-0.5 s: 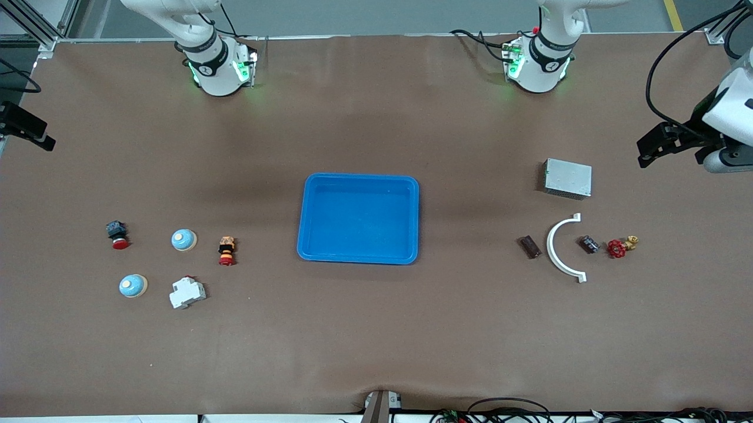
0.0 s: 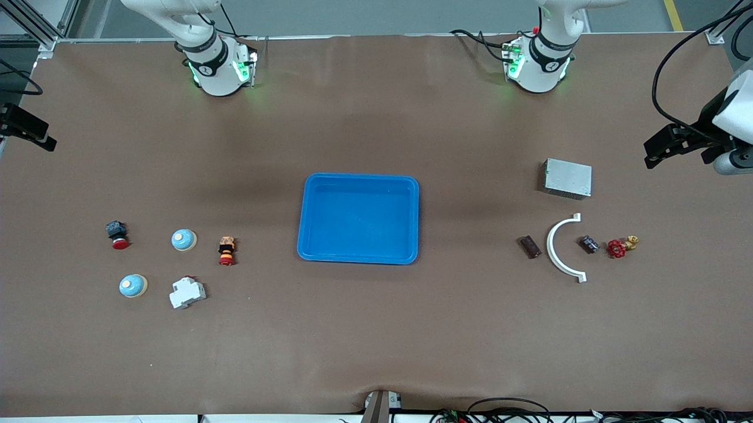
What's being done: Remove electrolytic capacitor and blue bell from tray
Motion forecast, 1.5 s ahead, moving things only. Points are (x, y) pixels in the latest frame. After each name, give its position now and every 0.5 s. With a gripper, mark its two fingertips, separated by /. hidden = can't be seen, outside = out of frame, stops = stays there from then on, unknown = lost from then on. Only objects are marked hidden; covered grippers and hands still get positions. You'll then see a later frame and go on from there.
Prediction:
robot's left gripper: (649, 165)/(701, 160) (646, 164)/(697, 159) (641, 159)/(692, 156) (644, 148)/(695, 145)

